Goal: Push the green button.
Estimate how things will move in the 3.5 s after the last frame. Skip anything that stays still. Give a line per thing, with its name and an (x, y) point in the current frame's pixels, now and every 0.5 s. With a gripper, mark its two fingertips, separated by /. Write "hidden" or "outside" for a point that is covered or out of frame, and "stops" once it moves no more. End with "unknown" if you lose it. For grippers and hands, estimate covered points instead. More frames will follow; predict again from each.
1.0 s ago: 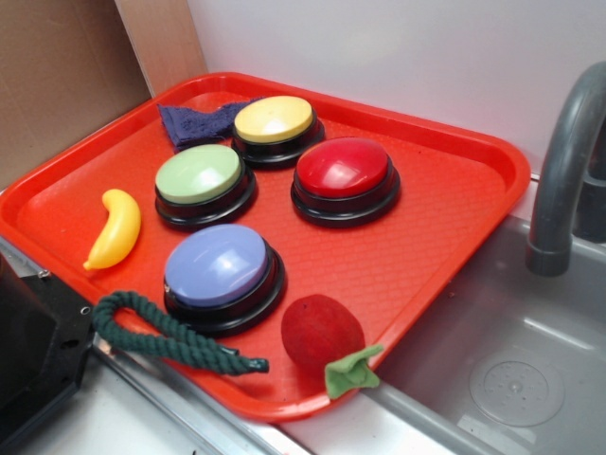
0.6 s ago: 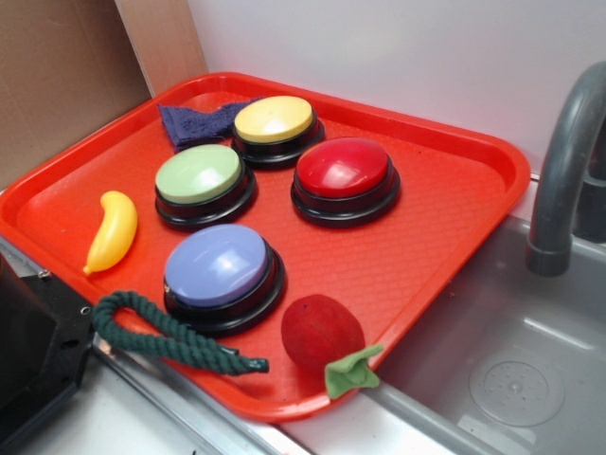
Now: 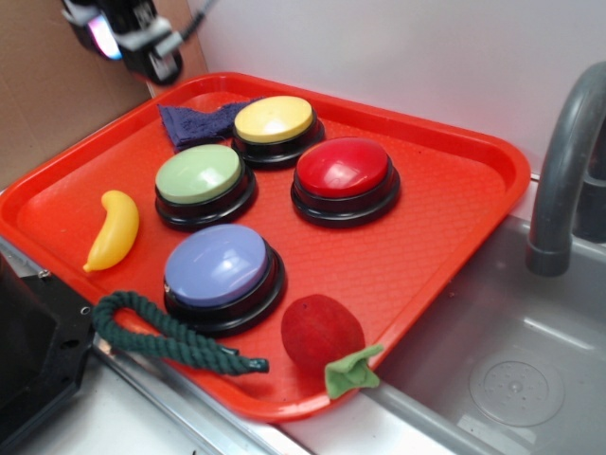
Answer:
robot's right gripper: (129, 64)/(172, 83) (176, 137)/(212, 155) (195, 149)/(231, 174) (187, 145)/(222, 171) (170, 121)/(206, 146) (152, 105)/(188, 128) (142, 92)/(180, 115) (134, 80)/(173, 101)

